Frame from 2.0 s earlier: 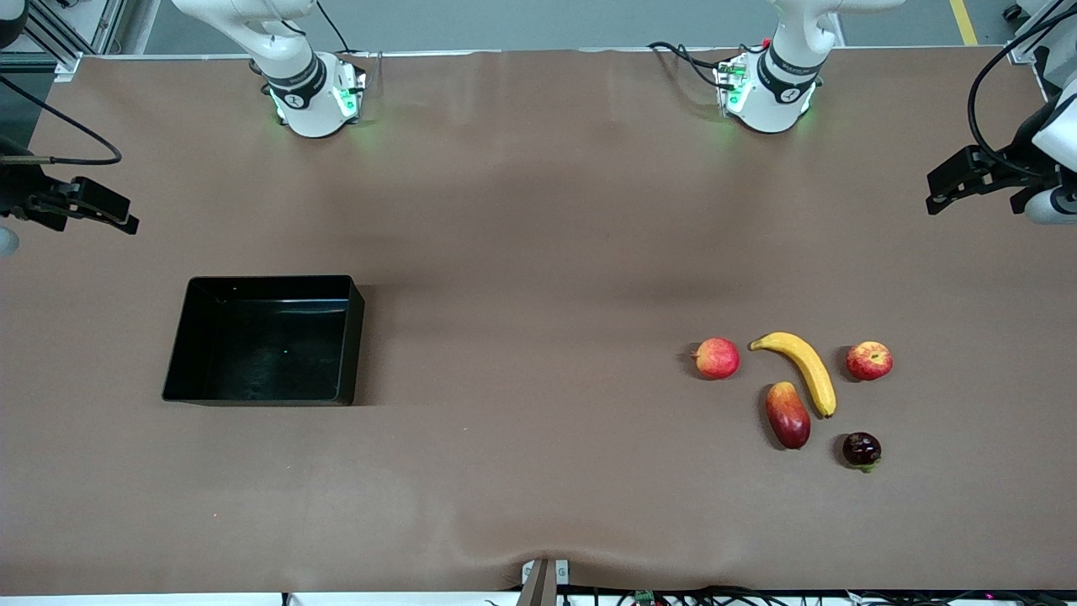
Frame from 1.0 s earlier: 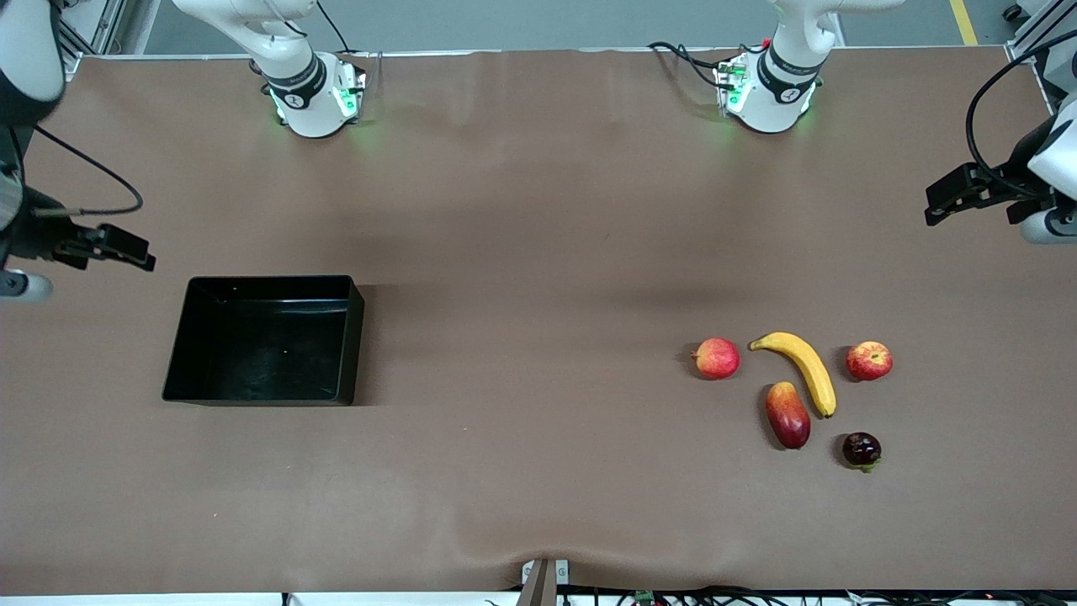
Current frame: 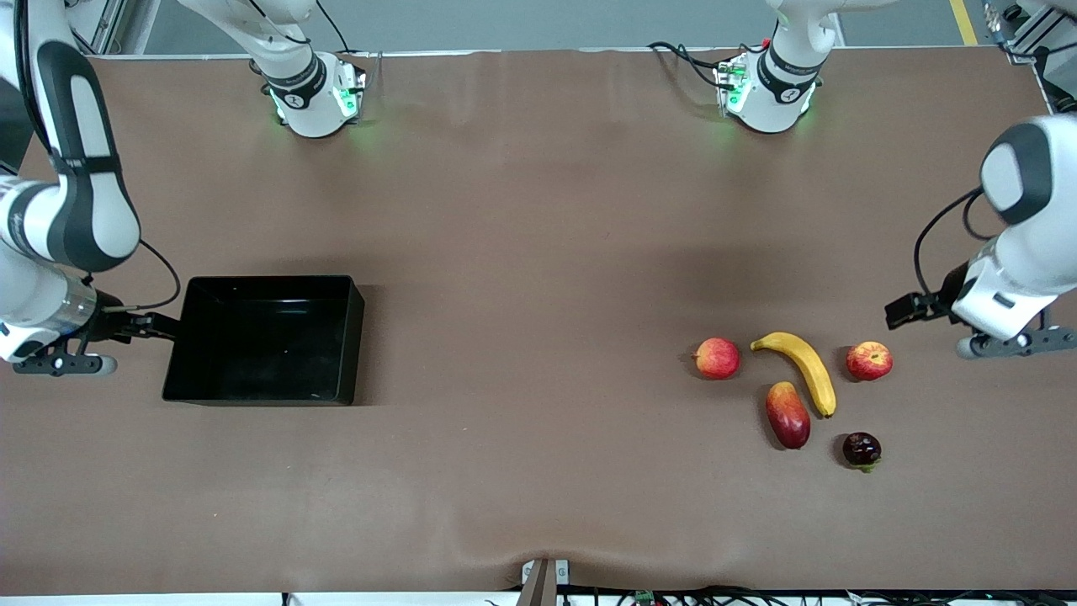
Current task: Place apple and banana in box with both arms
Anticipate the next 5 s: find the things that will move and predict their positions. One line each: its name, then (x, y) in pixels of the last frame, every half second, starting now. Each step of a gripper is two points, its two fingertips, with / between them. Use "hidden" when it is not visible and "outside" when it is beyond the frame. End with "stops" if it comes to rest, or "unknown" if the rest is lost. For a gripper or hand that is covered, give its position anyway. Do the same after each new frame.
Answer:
black box: (264, 340) (264, 340) (263, 339) (264, 338) (268, 338) (303, 326) (438, 304) (517, 295) (560, 291) (564, 294) (567, 298)
red-yellow apple: (868, 360) (868, 360) (871, 360) (876, 360) (877, 360) (878, 365) (880, 365) (834, 344) (783, 329) (725, 321) (668, 312)
robot's left gripper: (891, 325)/(947, 319) (859, 347)/(907, 341) (848, 358)/(893, 353) (863, 355)/(909, 349) (862, 358)/(905, 352) (866, 367)/(900, 363) (865, 364)/(903, 360) (822, 339)/(861, 329) (770, 330)/(808, 318) (739, 322)/(775, 307) (652, 317)/(683, 299)
robot's right gripper: (130, 338)/(179, 338) (158, 344)/(200, 343) (182, 344)/(195, 343) (187, 346)/(189, 345) (190, 347)/(192, 347) (216, 344)/(218, 344) (345, 319)/(348, 319) (445, 295)/(447, 294) (482, 293)/(484, 293) (483, 293)/(497, 295) (434, 300)/(478, 309)

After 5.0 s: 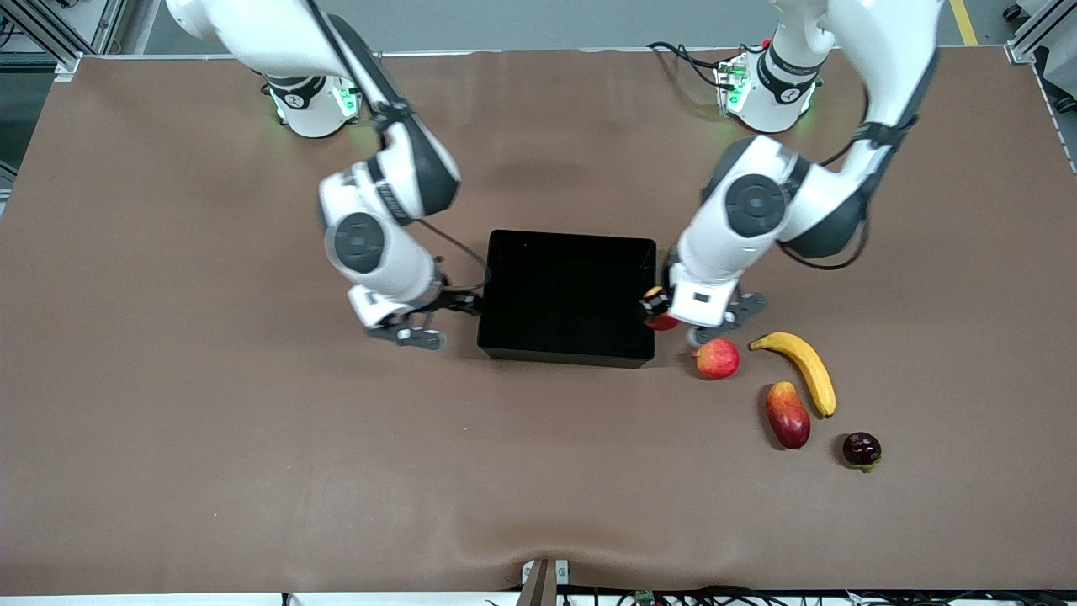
red-yellow apple: (663, 311) hidden hidden (611, 295) stops
yellow banana: (803, 365) (803, 365) (803, 365) (803, 365) (803, 365) (803, 365) (808, 366) (788, 359) (699, 329) (579, 301) (552, 301)
robot's left gripper: (645, 317)/(675, 298) (595, 305)/(623, 287) (596, 305)/(625, 287) (628, 334)/(669, 307) (793, 369)/(837, 342) (813, 372)/(850, 349) (805, 367)/(825, 354) (801, 368)/(817, 359) (686, 333)/(705, 328) (572, 302)/(591, 299) (548, 295)/(565, 293)
robot's right gripper: (424, 301)/(469, 310) (288, 326)/(338, 332) (147, 297)/(199, 296) (77, 254)/(141, 250) (81, 241)/(146, 239) (62, 229)/(126, 228) (65, 217)/(129, 221) (56, 222)/(123, 226) (66, 217)/(132, 220) stops

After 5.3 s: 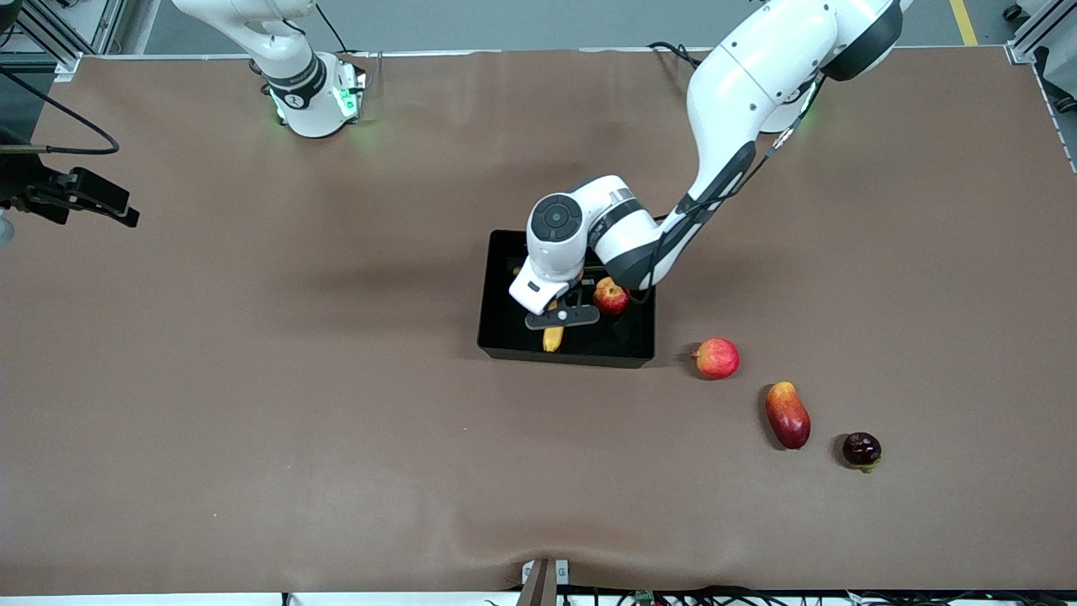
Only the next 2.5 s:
robot's left gripper: (543, 306)/(570, 303) (659, 359)/(711, 336) (830, 348)/(892, 325) (915, 274)/(991, 265) (907, 200)/(980, 195) (911, 181)/(984, 179)

